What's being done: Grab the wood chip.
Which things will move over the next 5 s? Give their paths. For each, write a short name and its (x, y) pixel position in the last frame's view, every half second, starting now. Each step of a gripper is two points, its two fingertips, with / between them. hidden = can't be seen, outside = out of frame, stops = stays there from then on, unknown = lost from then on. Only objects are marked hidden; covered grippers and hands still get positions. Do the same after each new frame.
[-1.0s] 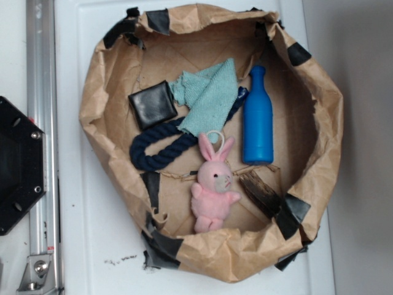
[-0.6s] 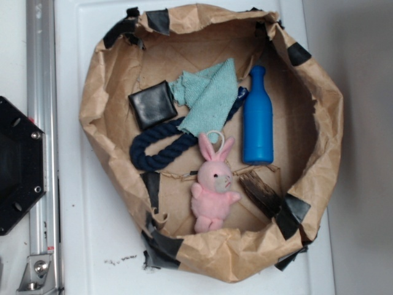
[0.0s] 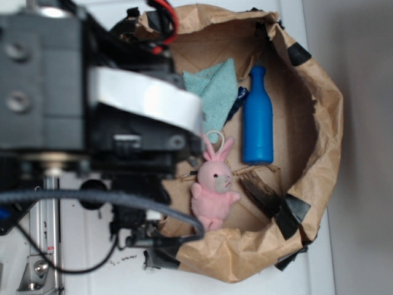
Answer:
dark brown wood chip: (262, 194) (262, 194) (262, 194) (262, 194) hidden hidden (260, 197) hidden hidden hidden (278, 146)
pink plush bunny: (213, 189) (213, 189) (213, 189) (214, 189) (217, 189) (201, 192) (199, 192) (204, 192) (204, 192) (202, 192) (200, 191)
black robot gripper: (158, 95)/(158, 157) (212, 93)/(211, 154) (237, 97)/(231, 156) (254, 121)/(243, 177) (265, 144)/(255, 200) (249, 155)/(241, 208) (247, 155)/(237, 208) (266, 167)/(256, 211) (262, 175)/(253, 206) (257, 174)/(250, 195) (269, 141)/(261, 165)

